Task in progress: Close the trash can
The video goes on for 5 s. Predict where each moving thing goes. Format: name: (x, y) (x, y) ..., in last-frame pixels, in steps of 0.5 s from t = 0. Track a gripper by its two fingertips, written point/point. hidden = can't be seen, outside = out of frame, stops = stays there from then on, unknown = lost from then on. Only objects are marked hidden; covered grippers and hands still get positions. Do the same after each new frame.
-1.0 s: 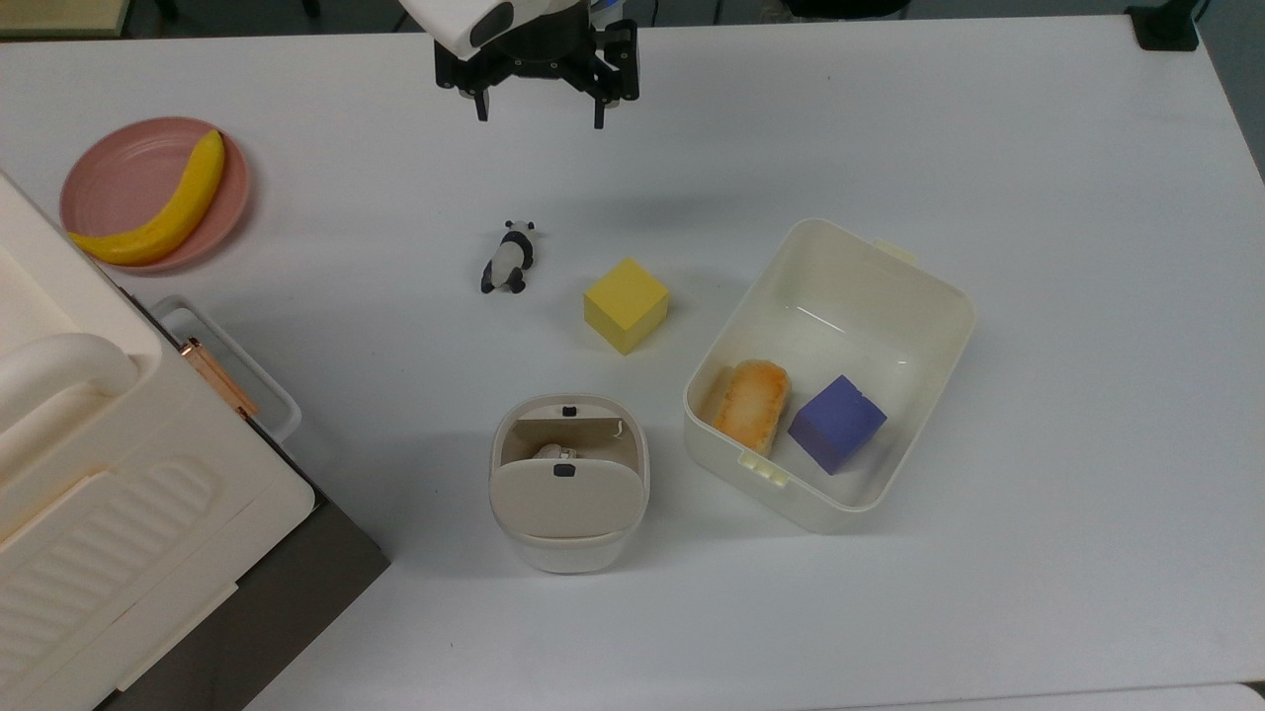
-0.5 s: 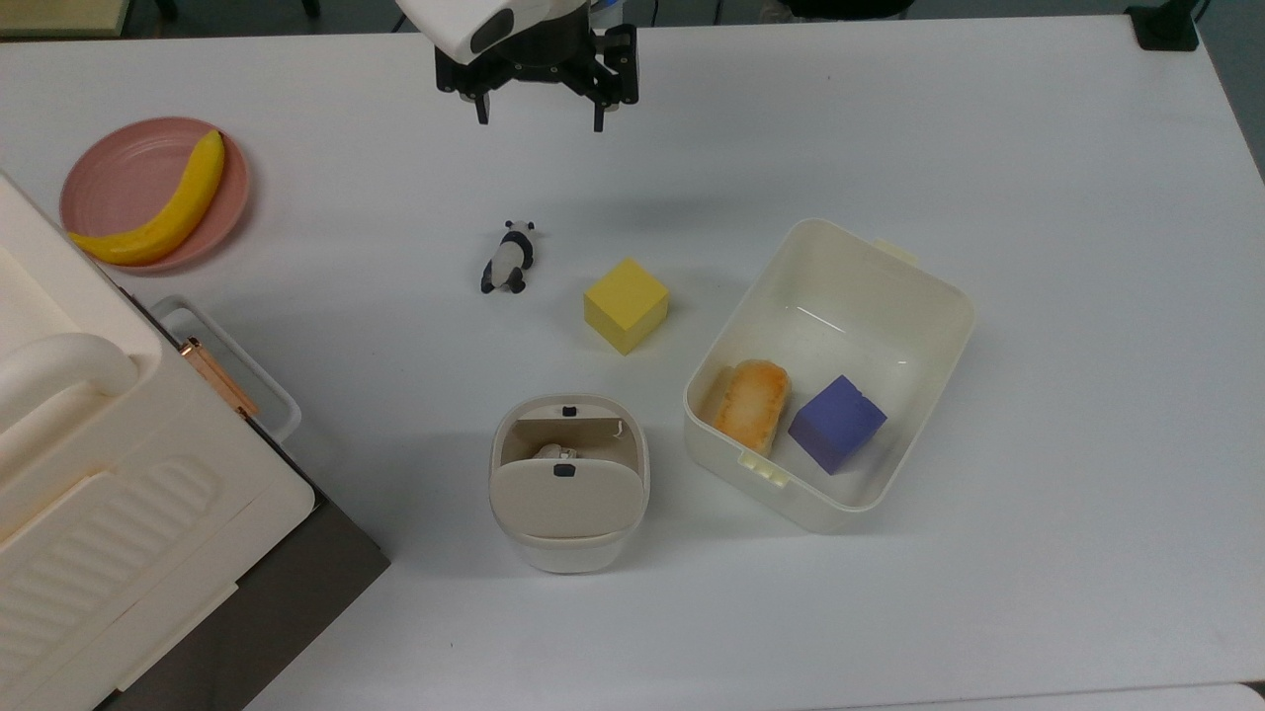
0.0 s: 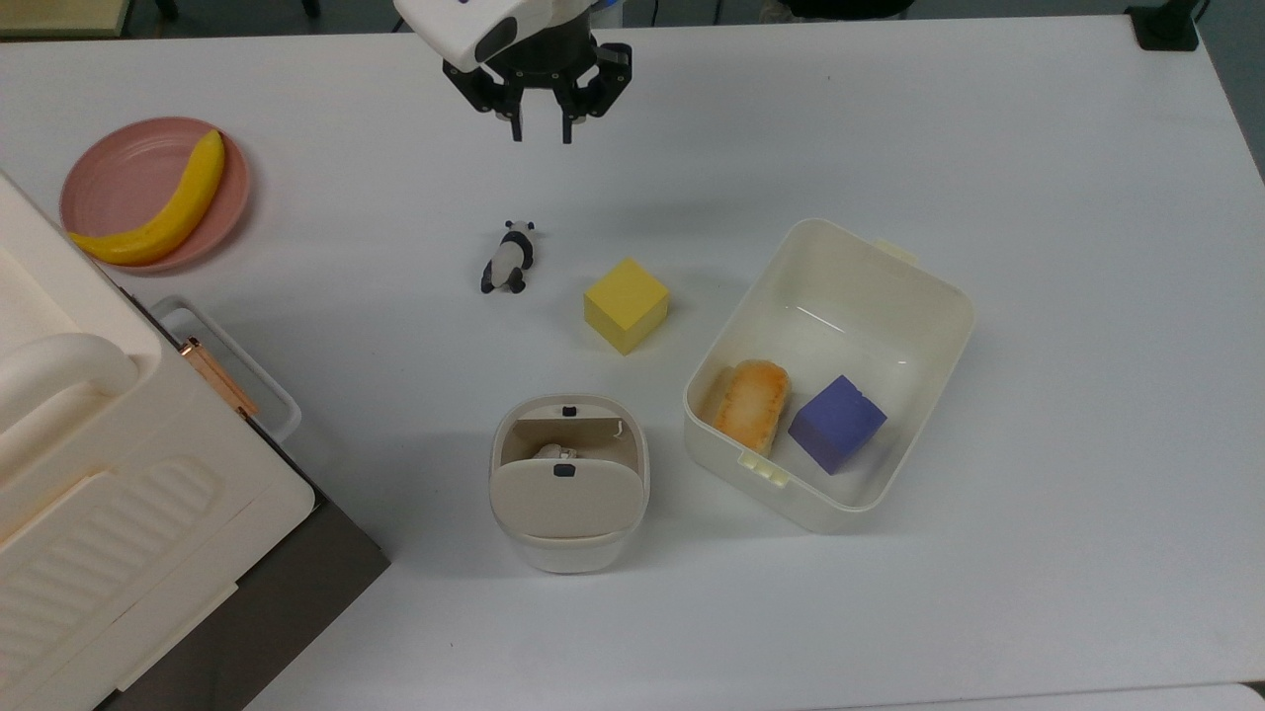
gripper: (520, 134)/(567, 136) (549, 175)/(550, 175) (557, 289)/(558, 289) (548, 432)/(549, 432) (545, 457)/(546, 458) (541, 432)/(541, 432) (554, 398)/(555, 398) (563, 397)/(564, 397) (563, 403)/(564, 403) (568, 419)/(569, 419) (567, 430)/(568, 430)

